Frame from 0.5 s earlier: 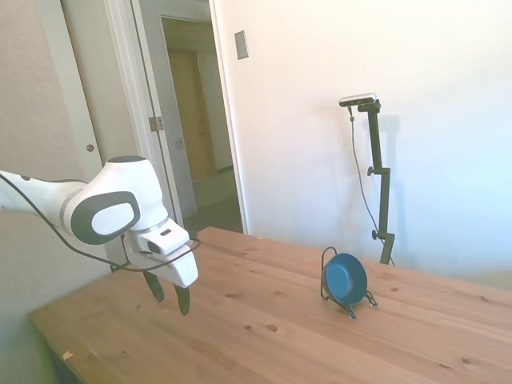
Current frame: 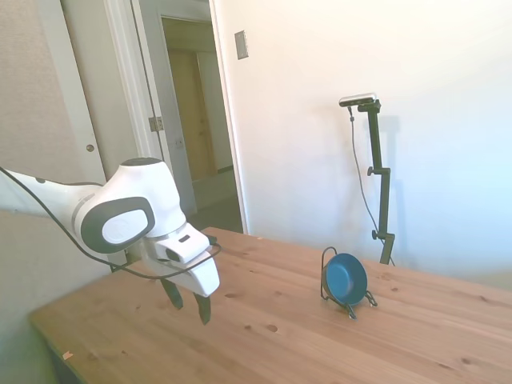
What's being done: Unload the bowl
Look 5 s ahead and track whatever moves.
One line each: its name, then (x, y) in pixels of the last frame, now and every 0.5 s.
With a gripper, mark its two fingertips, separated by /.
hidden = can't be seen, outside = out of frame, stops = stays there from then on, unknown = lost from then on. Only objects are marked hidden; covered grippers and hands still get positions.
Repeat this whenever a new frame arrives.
blue bowl: (345, 279) (345, 279) (345, 279) (345, 279) (345, 279) (345, 279) (345, 279) (346, 278) (351, 274) (358, 266) (334, 276)
gripper: (205, 319)/(181, 306) (264, 292)/(235, 284) (311, 272)/(280, 268) (350, 281)/(315, 276) (354, 276)/(319, 272) (341, 273)/(309, 273) (338, 278)/(310, 276) (335, 278)/(320, 276) (326, 276)/(326, 276) (332, 261)/(332, 261) (307, 269)/(307, 269)

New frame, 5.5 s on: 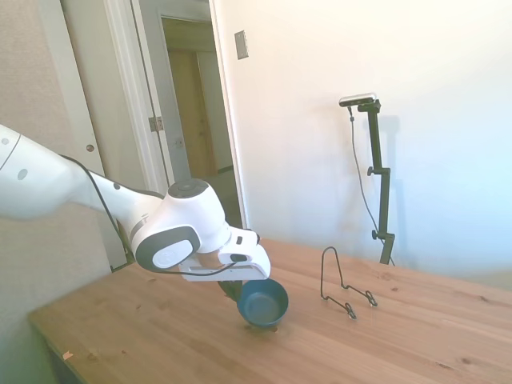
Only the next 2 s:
blue bowl: (262, 303) (252, 309) (244, 314) stops
gripper: (244, 295)/(244, 295) (222, 310)/(222, 310) (224, 316)/(219, 316) (238, 311)/(220, 311) (239, 306)/(211, 304)

